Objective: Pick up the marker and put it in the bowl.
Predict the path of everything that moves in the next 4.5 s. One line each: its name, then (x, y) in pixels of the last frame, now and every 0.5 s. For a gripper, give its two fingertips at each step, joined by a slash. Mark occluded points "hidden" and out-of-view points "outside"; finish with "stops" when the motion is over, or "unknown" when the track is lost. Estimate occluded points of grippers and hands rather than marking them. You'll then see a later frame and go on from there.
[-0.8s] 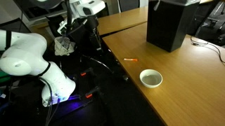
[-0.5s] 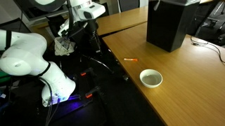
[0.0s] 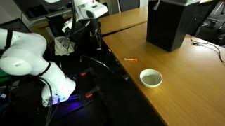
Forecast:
orange and white marker: (131, 59) (131, 59) (131, 59) (131, 59) (131, 59) (133, 59) (141, 60) (158, 62) (156, 68) (152, 74)
black two-finger gripper: (101, 52)/(100, 43) (114, 50)/(115, 42) (125, 54)/(126, 47) (131, 58)/(131, 52) (133, 60)/(133, 55) (136, 60)/(136, 58) (144, 61)/(145, 59) (162, 63)/(163, 61) (160, 69)/(161, 67) (155, 75)/(157, 73)

